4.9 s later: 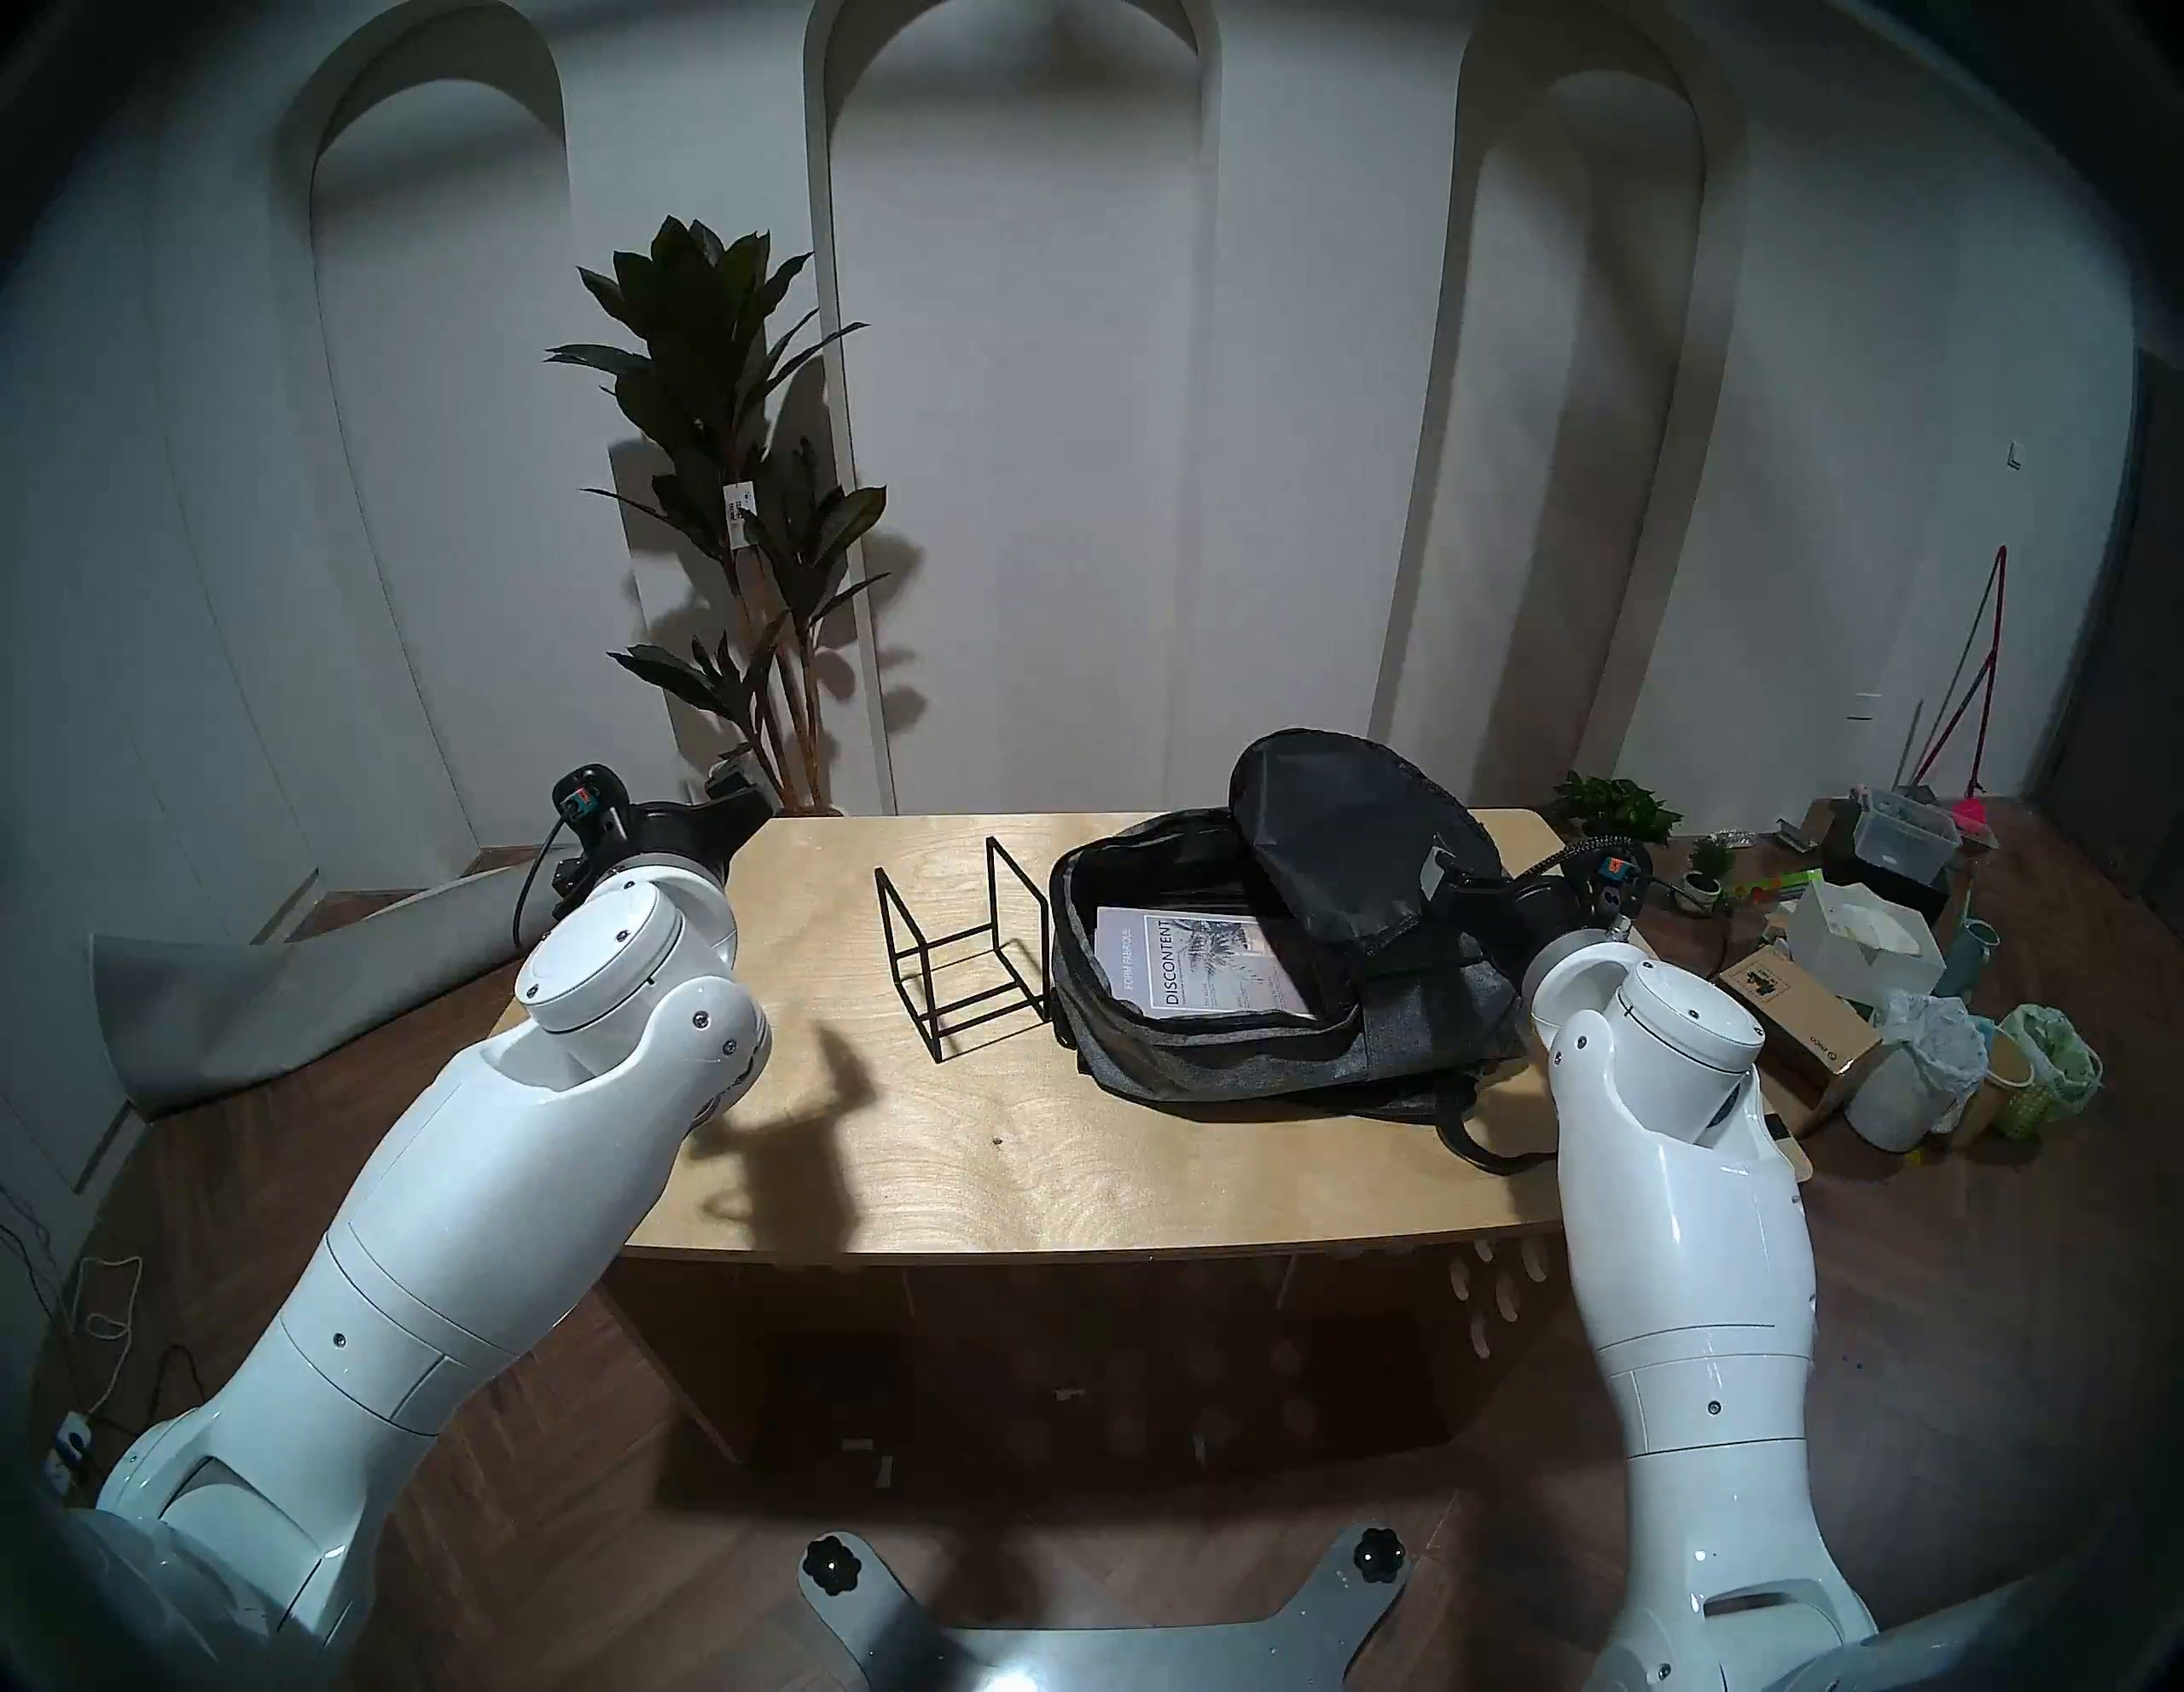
robot's left gripper: (607, 831)/(700, 775) (596, 839)/(690, 782) (599, 844)/(693, 788) (614, 843)/(709, 788) (608, 843)/(705, 788) (607, 839)/(704, 784) (614, 834)/(710, 778) (601, 831)/(696, 772) (574, 842)/(669, 781) (518, 860)/(611, 792) (442, 871)/(531, 795)
robot's right gripper: (1505, 871)/(1422, 847) (1483, 848)/(1401, 826) (1489, 846)/(1408, 822) (1496, 851)/(1416, 825) (1471, 852)/(1393, 825) (1460, 837)/(1383, 811) (1455, 821)/(1376, 796) (1448, 799)/(1369, 775) (1378, 795)/(1346, 786) (1266, 787)/(1259, 786) (1191, 794)/(1107, 789)

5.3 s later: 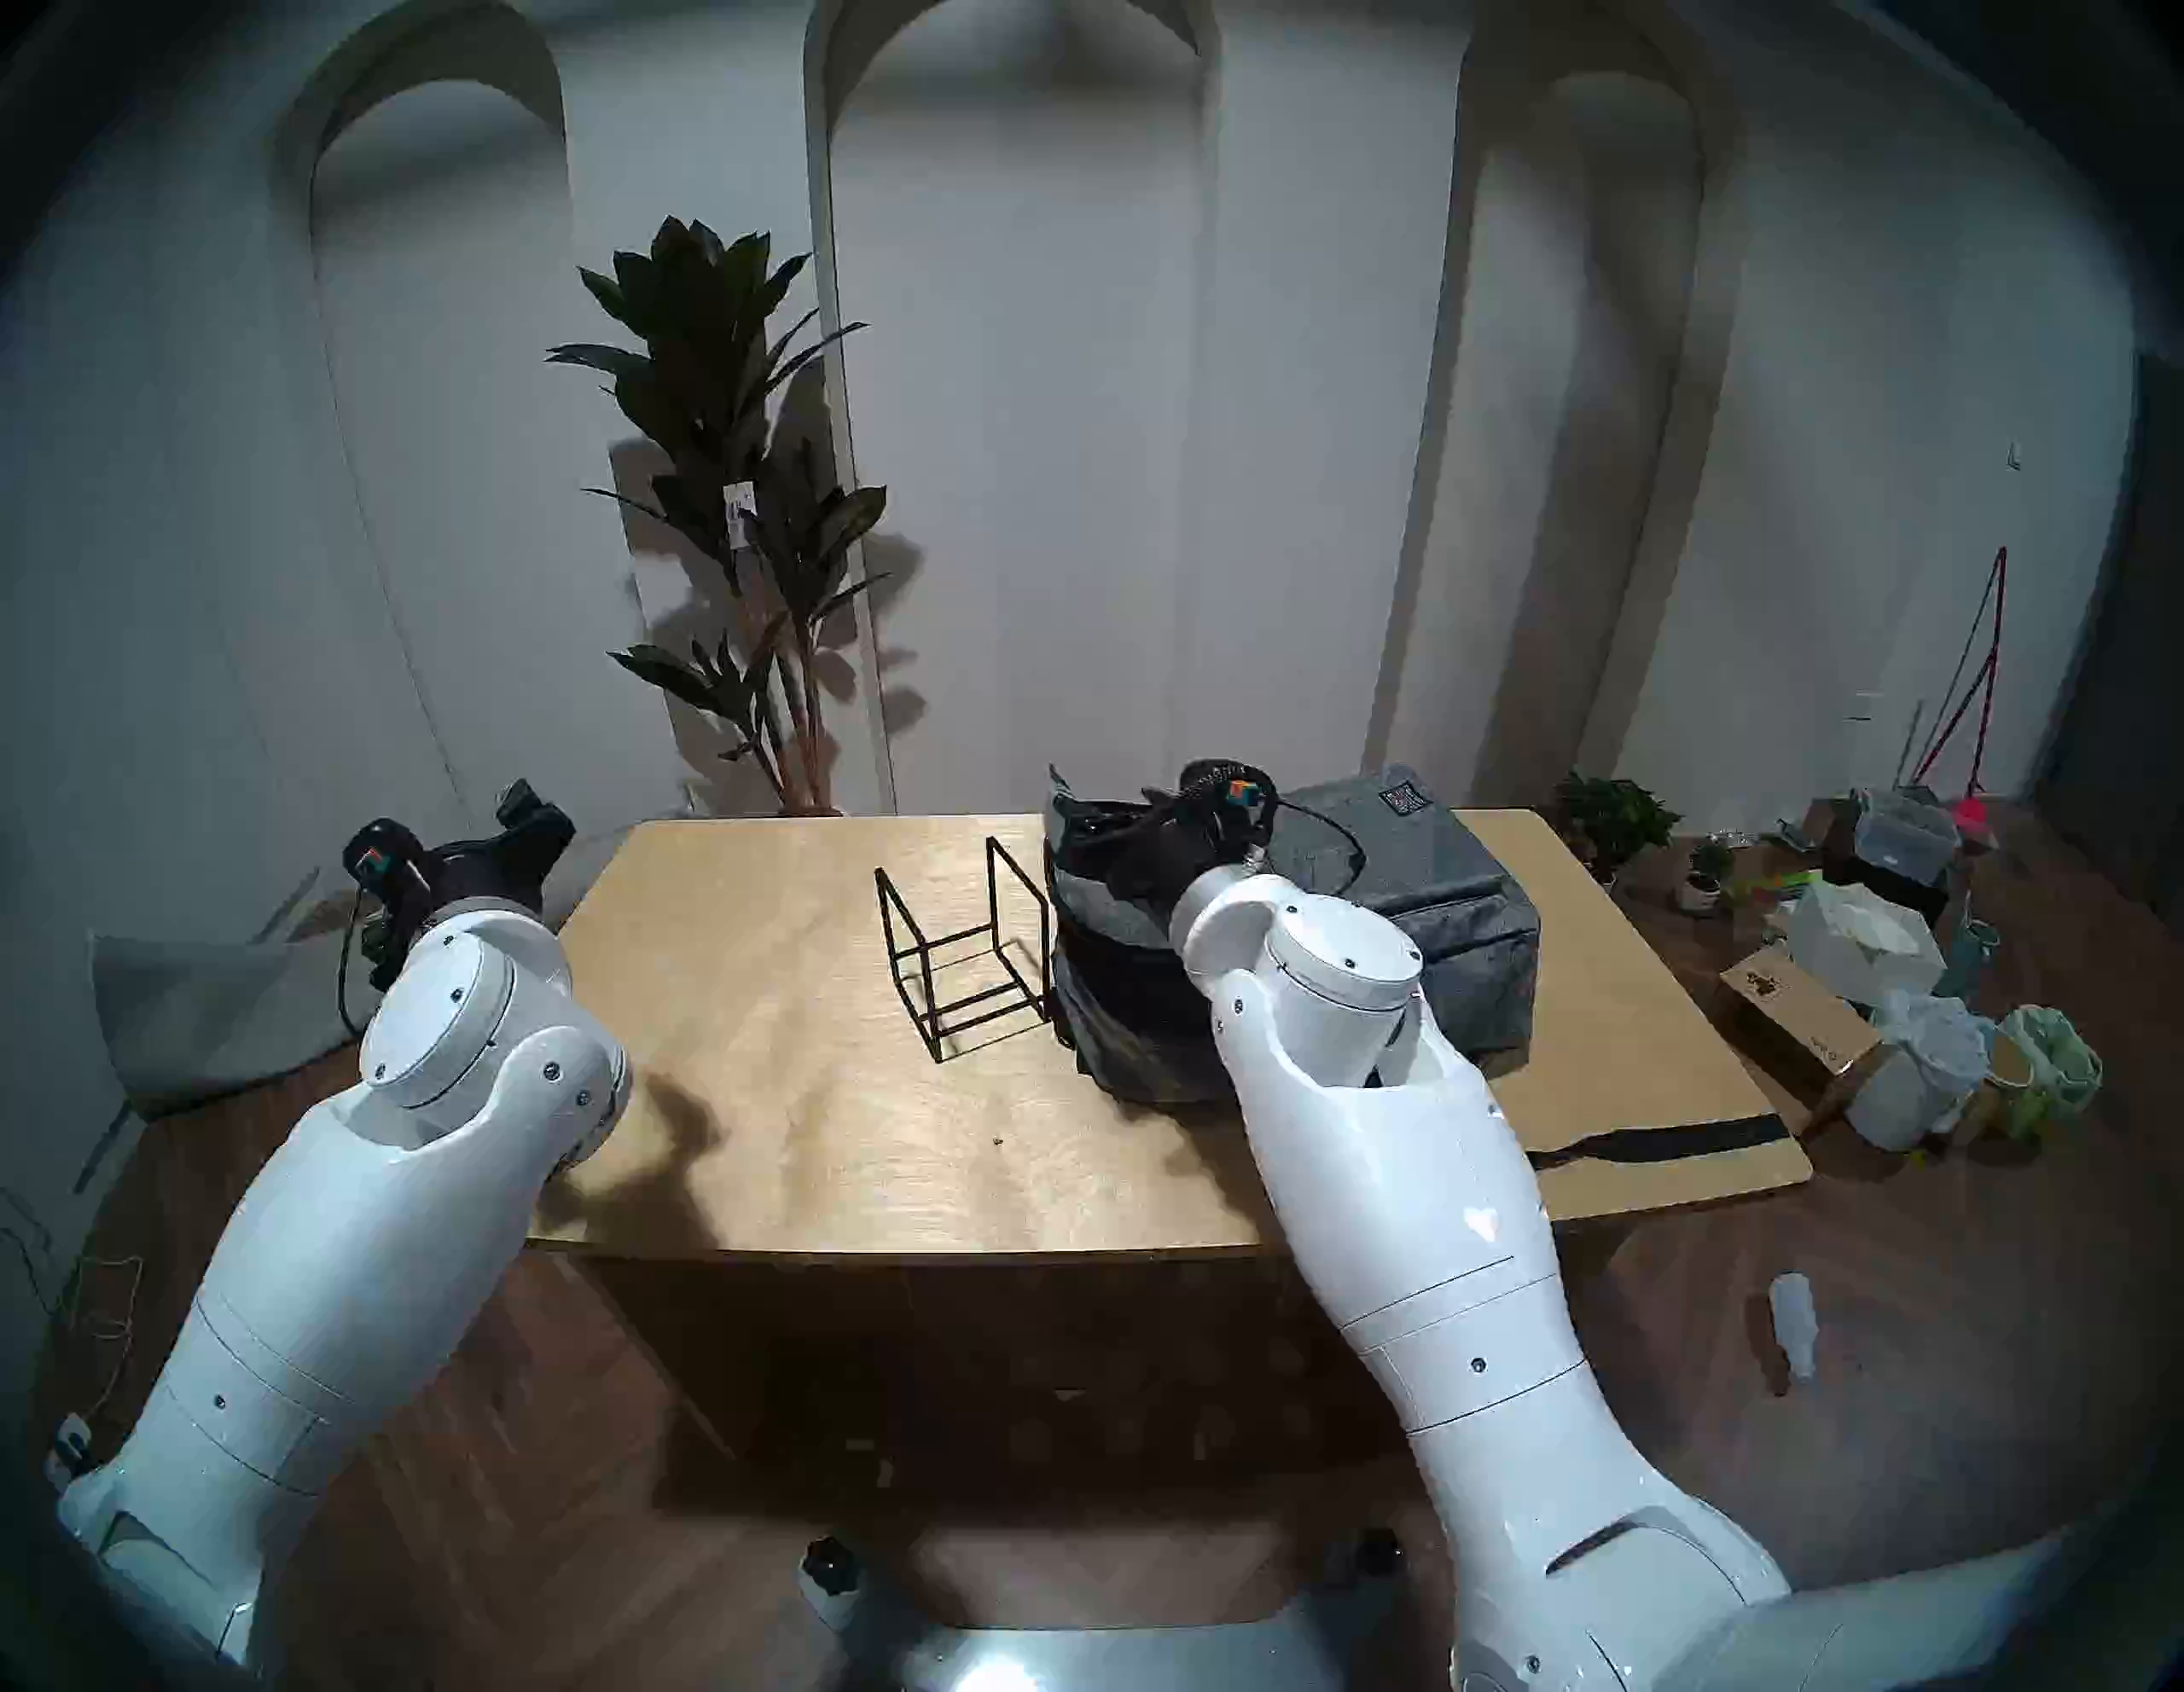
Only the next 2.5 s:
robot's left gripper: (396, 882)/(483, 802) (425, 865)/(506, 789) (439, 850)/(520, 785) (525, 851)/(605, 804) (576, 831)/(651, 790) (611, 809)/(692, 782)
robot's right gripper: (1124, 786)/(1034, 784) (1126, 770)/(1029, 759) (1211, 776)/(1112, 767) (1239, 773)/(1144, 764) stops

